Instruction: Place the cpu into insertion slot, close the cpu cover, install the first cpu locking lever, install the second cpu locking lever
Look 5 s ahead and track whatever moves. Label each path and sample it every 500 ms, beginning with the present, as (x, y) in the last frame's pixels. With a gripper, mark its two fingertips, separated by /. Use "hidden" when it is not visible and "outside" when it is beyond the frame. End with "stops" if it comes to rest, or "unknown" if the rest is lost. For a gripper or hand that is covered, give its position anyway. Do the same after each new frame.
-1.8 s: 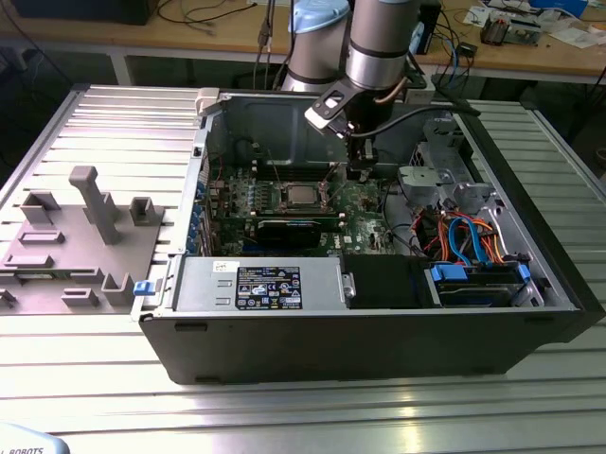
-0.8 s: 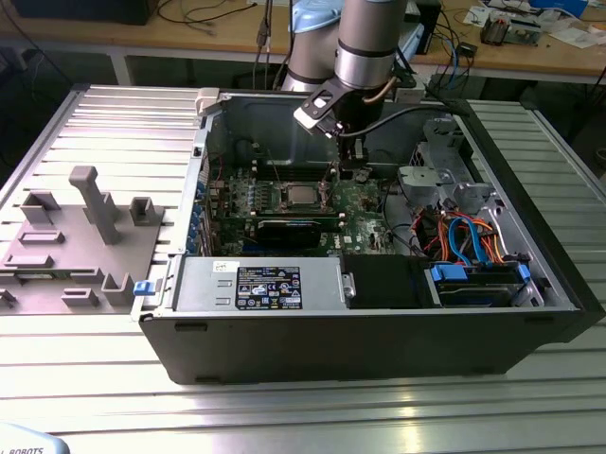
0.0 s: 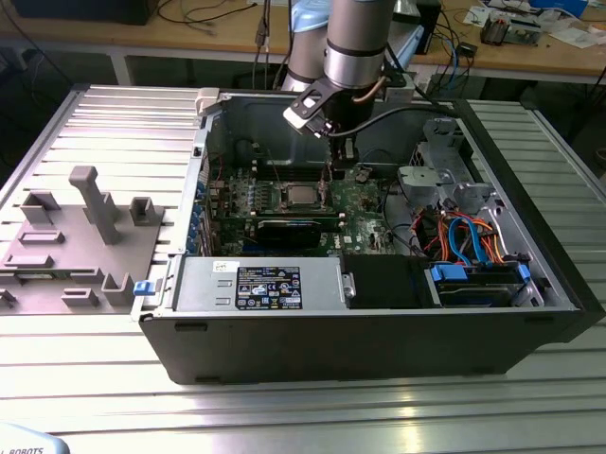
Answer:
metal CPU socket cover: (321, 185) (316, 188) (311, 191) (306, 194) stops
gripper: (336, 178)/(336, 178) (332, 178)/(332, 178) (329, 178)/(329, 178) (322, 178)/(322, 178) (316, 182)/(316, 182) (310, 183)/(310, 183) (304, 185)/(304, 185) (299, 185)/(298, 185) (293, 186)/(293, 185) (290, 186)/(290, 186) (288, 186)/(288, 186)

